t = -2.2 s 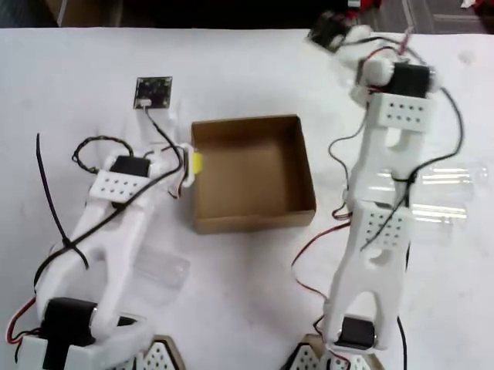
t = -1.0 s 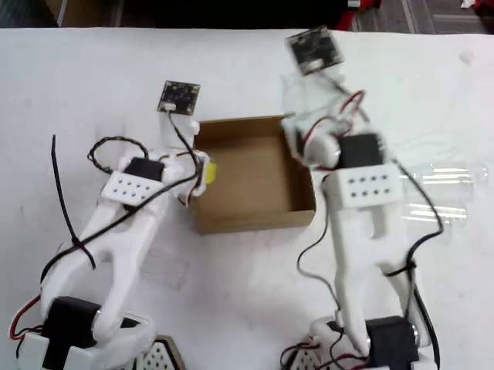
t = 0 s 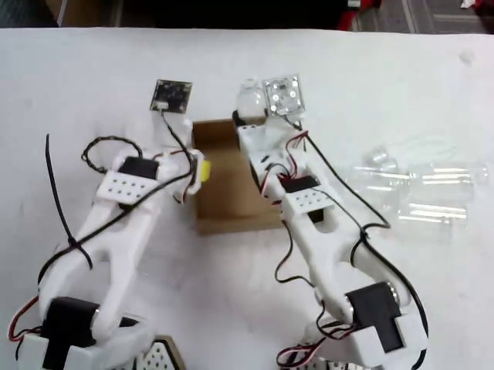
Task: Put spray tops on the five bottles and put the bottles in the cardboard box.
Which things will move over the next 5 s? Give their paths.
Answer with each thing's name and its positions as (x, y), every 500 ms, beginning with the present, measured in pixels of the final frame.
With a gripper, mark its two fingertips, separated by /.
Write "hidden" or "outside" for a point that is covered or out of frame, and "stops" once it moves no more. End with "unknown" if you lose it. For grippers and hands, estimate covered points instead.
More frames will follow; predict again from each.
clear plastic bottle: (257, 122) (257, 122) (268, 121) (273, 121) (275, 127) (276, 135) (279, 143) (281, 149) (281, 148) (281, 148) (285, 144)
right gripper: (235, 112)/(267, 107) (236, 110)/(268, 106) (248, 110)/(278, 106) (254, 110)/(283, 107) (256, 118)/(284, 114) (257, 128)/(285, 123) (260, 132)/(288, 127) (263, 132)/(291, 127) (264, 126)/(290, 122) (265, 122)/(284, 119) (272, 111)/(286, 109)

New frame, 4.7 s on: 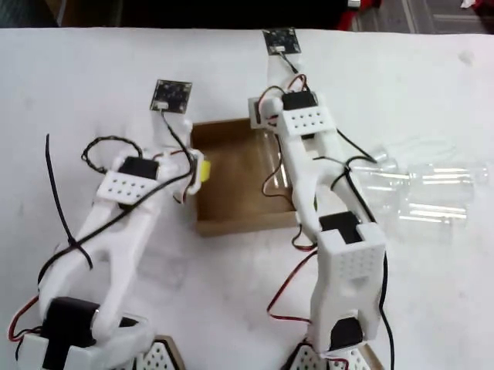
clear plastic bottle: (280, 148) (286, 149) (289, 158) (285, 151) (277, 131) (279, 124) (283, 123) (283, 128) (283, 130) stops
right gripper: (266, 122)/(281, 119) (273, 112)/(287, 109) (273, 112)/(289, 110) (267, 104)/(284, 102) (257, 82)/(275, 81) (264, 83)/(280, 81) (274, 86)/(289, 86) (274, 94)/(289, 93) (275, 96)/(295, 94) (276, 98)/(310, 95) (268, 101)/(307, 94)

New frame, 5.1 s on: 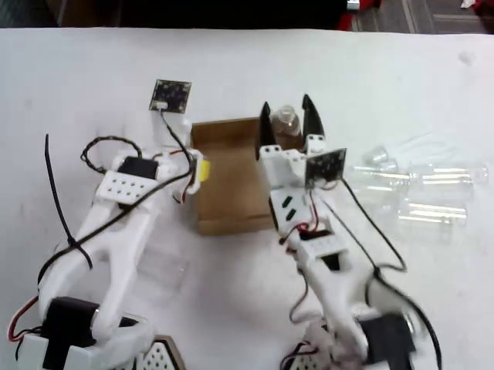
clear plastic bottle: (147, 264) (147, 264) (147, 264) (147, 264) (147, 264) (147, 264) (147, 264) (147, 264) (150, 265) (158, 265) (160, 266)
left gripper: (208, 171)/(201, 170) (177, 182)/(162, 186) (146, 194)/(122, 202) (118, 211)/(89, 222) (103, 250)/(79, 259) (124, 234)/(79, 260) (133, 233)/(89, 257) (141, 233)/(98, 255) (151, 232)/(109, 252) (159, 233)/(119, 249) (147, 236)/(121, 244)
right gripper: (266, 102)/(306, 94) (290, 127)/(318, 123) (314, 152)/(330, 151) (332, 174)/(339, 175) (326, 178)/(333, 180) (326, 178)/(333, 180) (325, 179)/(333, 180) stops

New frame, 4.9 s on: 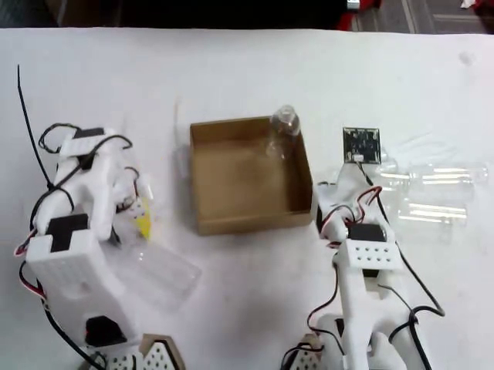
clear plastic bottle: (160, 266) (162, 266) (164, 266) (164, 266) (164, 266) (164, 266) (173, 262) (183, 255) (184, 249) (176, 248) (174, 248)
left gripper: (147, 238)/(120, 247) (145, 229)/(126, 234) (138, 216)/(125, 218) (125, 222)/(116, 219) (115, 246)/(113, 239) (120, 247)/(118, 240) (135, 251)/(135, 242) (153, 245)/(152, 236) (165, 237)/(158, 226) (195, 208)/(169, 207) (183, 197)/(151, 199)

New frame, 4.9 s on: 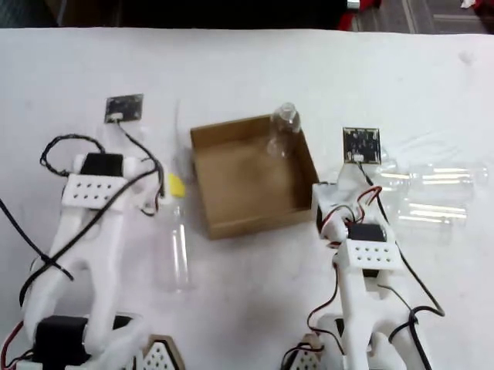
clear plastic bottle: (174, 248) (174, 248) (173, 248) (170, 250) (165, 252) (165, 239) (174, 224) (192, 206) (214, 182) (238, 141) (253, 132)
left gripper: (183, 195)/(151, 197) (181, 207)/(151, 208) (189, 212)/(150, 215) (186, 217)/(156, 220) (180, 221)/(160, 222) (176, 207)/(159, 207) (189, 179)/(173, 179) (206, 158)/(187, 157) (222, 136)/(201, 133) (238, 105)/(218, 100) (261, 102)/(243, 94)
right gripper: (323, 182)/(331, 183) (323, 182)/(331, 183) (323, 182)/(331, 183) (323, 182)/(331, 183) (323, 182)/(331, 183) (323, 182)/(331, 183) (323, 182)/(331, 183) (323, 182)/(331, 183) (325, 182)/(333, 183) (336, 181)/(344, 183) (351, 177)/(359, 178)

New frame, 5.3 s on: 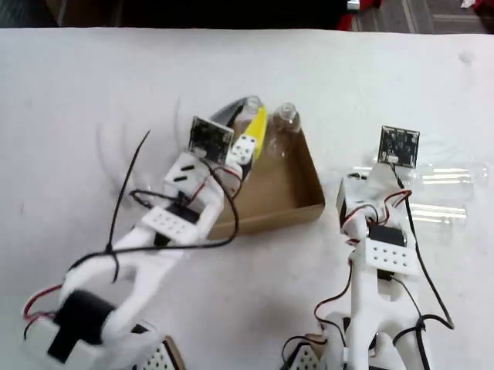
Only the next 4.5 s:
left gripper: (262, 106)/(247, 98) (263, 107)/(247, 99) (265, 109)/(249, 102) (265, 109)/(249, 102) (265, 109)/(249, 102) (265, 108)/(250, 102) (276, 113)/(251, 103) (286, 121)/(246, 105) (281, 113)/(237, 98) (242, 110)/(191, 107)

